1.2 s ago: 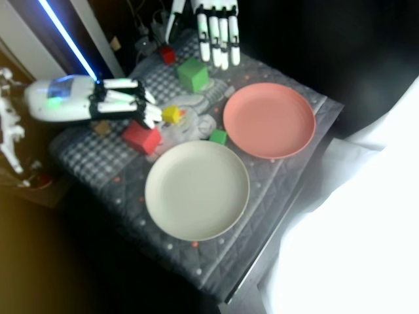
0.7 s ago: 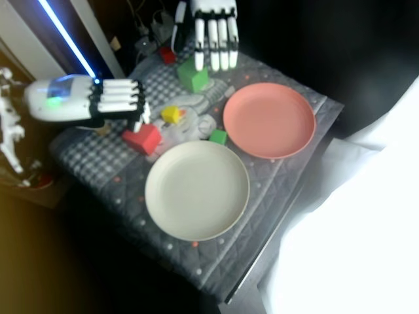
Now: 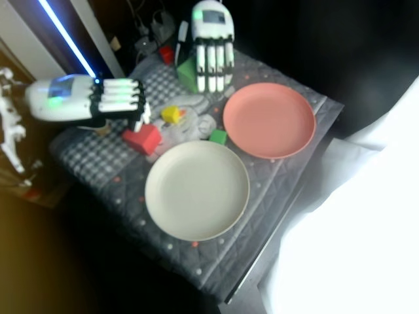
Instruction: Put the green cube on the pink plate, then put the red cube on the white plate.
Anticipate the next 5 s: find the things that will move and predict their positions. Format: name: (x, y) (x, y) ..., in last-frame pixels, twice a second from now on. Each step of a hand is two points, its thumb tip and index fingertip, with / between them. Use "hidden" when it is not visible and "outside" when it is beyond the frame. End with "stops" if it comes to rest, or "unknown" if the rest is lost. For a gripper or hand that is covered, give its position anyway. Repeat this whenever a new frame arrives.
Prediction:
large green cube: (193, 75) (194, 74) (198, 67) (212, 65) (233, 79) (255, 94) (267, 103) (275, 108) stops
left robot hand: (128, 118)/(149, 114) (128, 118)/(150, 115) (129, 118)/(150, 115) (129, 118)/(151, 116) (129, 118)/(151, 116) (130, 118)/(152, 116) (132, 119)/(156, 115) (133, 120)/(158, 115) (136, 120)/(162, 114) (141, 123)/(171, 118) (139, 127)/(170, 129)
right robot hand: (176, 65)/(202, 91) (186, 65)/(206, 91) (193, 58)/(212, 81) (205, 55)/(228, 77) (224, 69)/(250, 91) (242, 82)/(272, 105) (248, 92)/(293, 108) (244, 89)/(303, 95) (216, 65)/(279, 57) (191, 50)/(246, 35) (193, 50)/(241, 36)

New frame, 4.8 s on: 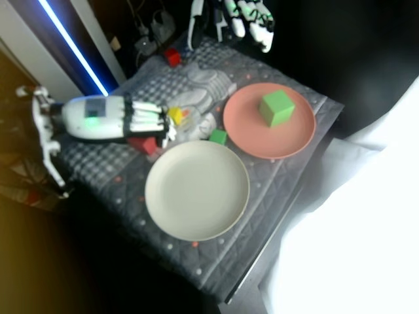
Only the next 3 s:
large red cube: (143, 137) (144, 137) (153, 136) (168, 149) (184, 172) (190, 176) (191, 173)
left robot hand: (140, 126)/(173, 129) (137, 128)/(165, 129) (143, 127)/(173, 128) (156, 138)/(188, 141) (174, 159)/(203, 164) (173, 148)/(205, 148) (159, 112)/(196, 94)
right robot hand: (191, 50)/(240, 36) (196, 51)/(243, 37) (197, 48)/(243, 35) (197, 45)/(242, 30) (196, 43)/(241, 26) (199, 40)/(244, 20) (206, 32)/(253, 6)

